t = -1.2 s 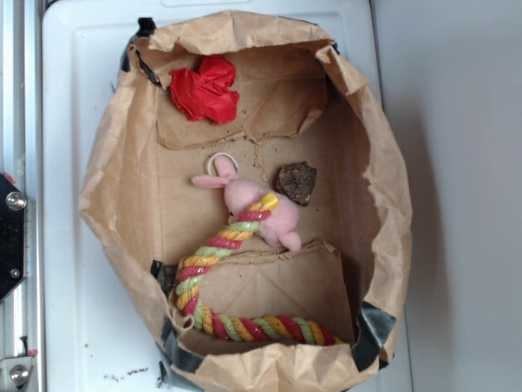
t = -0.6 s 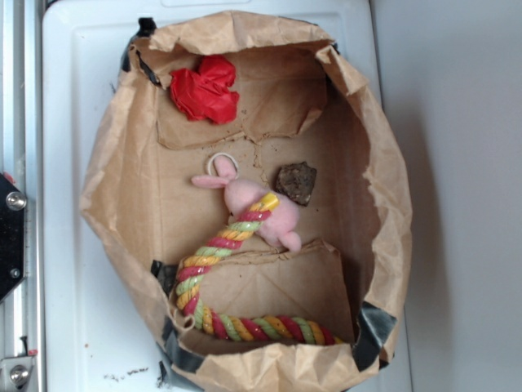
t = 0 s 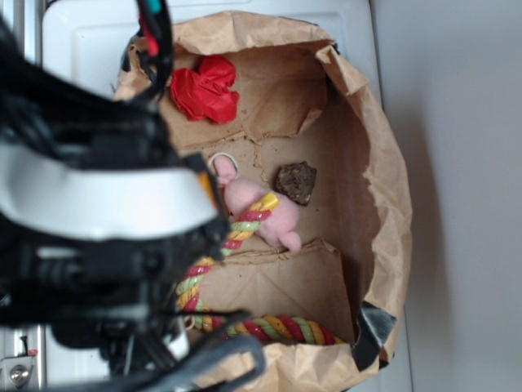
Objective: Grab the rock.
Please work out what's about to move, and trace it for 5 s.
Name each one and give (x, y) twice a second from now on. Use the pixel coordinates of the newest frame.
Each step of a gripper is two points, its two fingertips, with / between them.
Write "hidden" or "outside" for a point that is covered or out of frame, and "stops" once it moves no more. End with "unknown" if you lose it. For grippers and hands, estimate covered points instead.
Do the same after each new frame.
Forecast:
black robot gripper: (143, 192)/(139, 286) (210, 182)/(206, 278) (265, 163)/(261, 261) (268, 149)/(265, 245) (260, 146)/(257, 238) (258, 143)/(257, 231) (285, 140)/(283, 224) (308, 141)/(307, 219) (316, 149)/(319, 221) (309, 154)/(319, 220) (293, 159)/(312, 216)

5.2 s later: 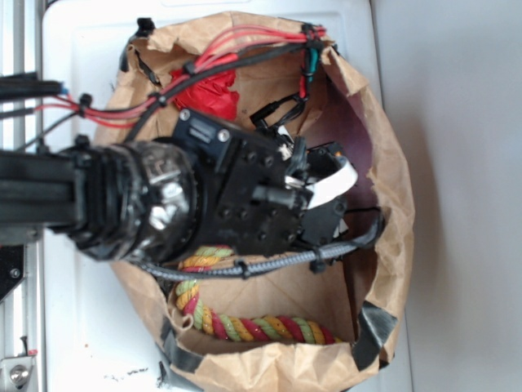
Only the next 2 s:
pink plush bunny: hidden hidden (228, 247) (237, 239) (251, 225)
multicolored twisted rope: (237, 287) (234, 289) (231, 291) (224, 291) (216, 289)
black robot gripper: (287, 161)/(310, 214) (276, 181)/(295, 229) (265, 200)/(281, 243) (260, 198)/(278, 237) (258, 181)/(284, 216)

